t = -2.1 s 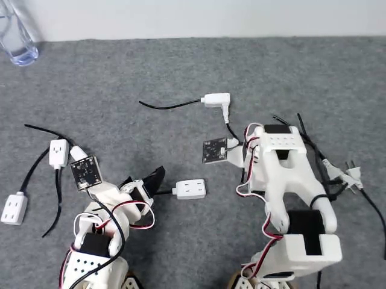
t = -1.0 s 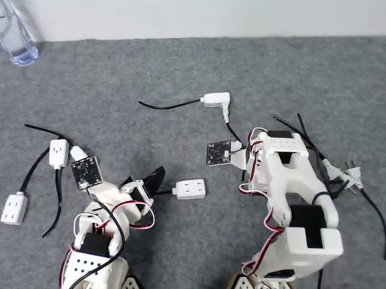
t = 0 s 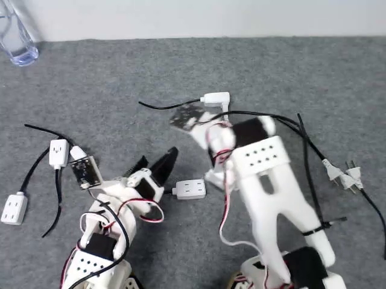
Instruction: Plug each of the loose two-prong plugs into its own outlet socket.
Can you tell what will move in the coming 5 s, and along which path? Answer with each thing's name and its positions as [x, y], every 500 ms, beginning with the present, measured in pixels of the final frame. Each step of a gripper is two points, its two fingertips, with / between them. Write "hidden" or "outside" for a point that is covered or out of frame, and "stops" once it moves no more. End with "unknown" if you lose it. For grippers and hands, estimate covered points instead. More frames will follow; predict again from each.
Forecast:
white two-prong plug with black cord: hidden [216, 176] [210, 174] hidden hidden hidden hidden hidden hidden [208, 181] hidden
left gripper: [175, 148]/[144, 156] [185, 152]/[155, 159] [185, 152]/[155, 158] [183, 152]/[155, 157] [183, 151]/[154, 157] [162, 149]/[134, 162] [131, 157]/[104, 176] [121, 163]/[93, 184] stops
right gripper: [232, 173]/[228, 185] [221, 170]/[215, 182] [213, 168]/[207, 179] [210, 163]/[204, 174] [210, 160]/[203, 171] [211, 163]/[207, 175] [208, 172]/[206, 184] [207, 175]/[206, 188] [208, 175]/[208, 188] [210, 175]/[210, 188] [225, 174]/[226, 187]

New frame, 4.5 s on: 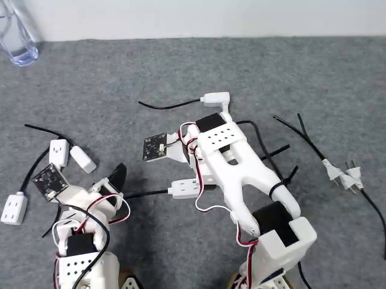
white two-prong plug with black cord: [208, 181] hidden hidden [235, 185] [235, 183] [234, 185] [233, 186] [229, 187] [213, 188] hidden hidden
left gripper: [122, 163]/[94, 184] [122, 163]/[94, 184] [122, 163]/[94, 184] [122, 163]/[94, 184] [122, 163]/[94, 184] [122, 163]/[94, 184] [122, 163]/[94, 184] [129, 163]/[100, 181] [156, 165]/[126, 176] [176, 167]/[144, 173] [175, 166]/[144, 171]
right gripper: [209, 175]/[209, 188] [224, 174]/[225, 187] [238, 174]/[238, 187] [239, 180]/[239, 193] [239, 177]/[240, 191] [238, 179]/[238, 193] [236, 181]/[237, 195] [233, 182]/[234, 196] [216, 182]/[216, 196] [202, 180]/[200, 194] [198, 175]/[196, 188]

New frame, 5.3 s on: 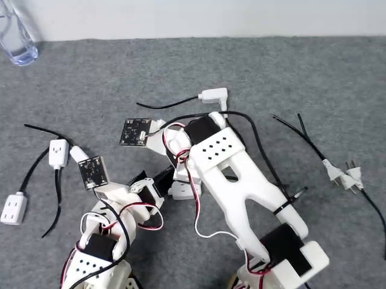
left gripper: [175, 166]/[144, 170] [175, 164]/[145, 170] [175, 163]/[144, 170] [174, 166]/[143, 171] [173, 169]/[143, 172] [171, 168]/[141, 172] [154, 160]/[123, 173] [111, 157]/[85, 180] [115, 157]/[88, 179] stops
right gripper: [195, 172]/[193, 185] [195, 170]/[193, 183] [196, 168]/[194, 181] [195, 171]/[192, 184] [193, 175]/[191, 188] [193, 176]/[191, 189] [196, 174]/[195, 186] [198, 174]/[198, 187] [200, 175]/[201, 187] [197, 177]/[199, 190] [195, 182]/[198, 195]

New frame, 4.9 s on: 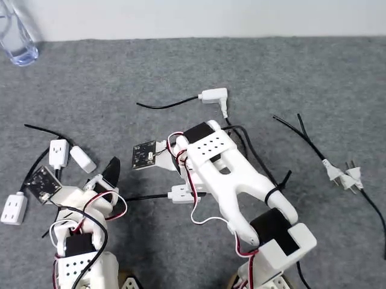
white outlet socket with black cord: [185, 193] [184, 193] [184, 197] [184, 199] [191, 167] hidden hidden hidden [230, 82] stops
right gripper: [195, 182]/[198, 194] [195, 184]/[197, 197] [192, 189]/[194, 202] [190, 191]/[193, 204] [198, 159]/[200, 173] [210, 123]/[207, 143] [222, 89]/[212, 120] [235, 56]/[216, 97] [255, 52]/[231, 90] [271, 84]/[241, 109] [270, 110]/[241, 131]

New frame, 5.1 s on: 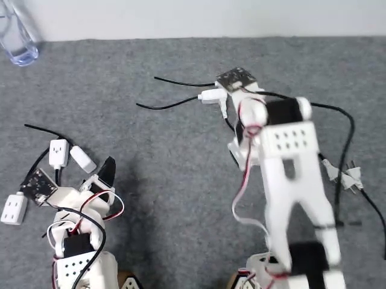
left gripper: [110, 157]/[84, 180] [104, 162]/[77, 186] [116, 168]/[88, 189] [116, 168]/[88, 189] [119, 168]/[91, 188] [129, 167]/[100, 185] [116, 160]/[87, 181] [46, 152]/[24, 184] [33, 149]/[12, 175] [57, 146]/[29, 166] [54, 151]/[39, 159]
right gripper: [270, 116]/[241, 135] [276, 156]/[245, 172] [270, 174]/[241, 190] stops

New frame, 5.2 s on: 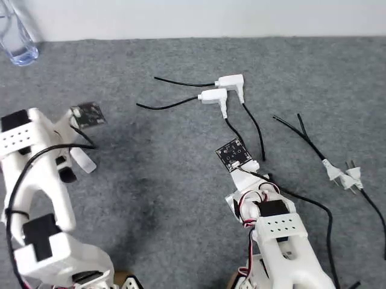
white outlet socket with black cord: [83, 159] [83, 159] [79, 156] [76, 152] [107, 123] hidden hidden hidden hidden hidden [185, 196]
left gripper: [58, 153]/[65, 175] [71, 148]/[81, 170] [70, 147]/[77, 168] [69, 146]/[73, 162] [102, 117]/[103, 133] [145, 120]/[149, 135] [161, 160]/[163, 175] [170, 185]/[174, 199] [173, 189]/[182, 214] [171, 182]/[184, 214] [166, 169]/[178, 196]
right gripper: [270, 173]/[239, 191] [268, 170]/[238, 190] [266, 170]/[237, 191] [264, 169]/[236, 191] [264, 169]/[236, 191] [280, 169]/[246, 183] [287, 169]/[251, 180] [293, 169]/[256, 178] stops

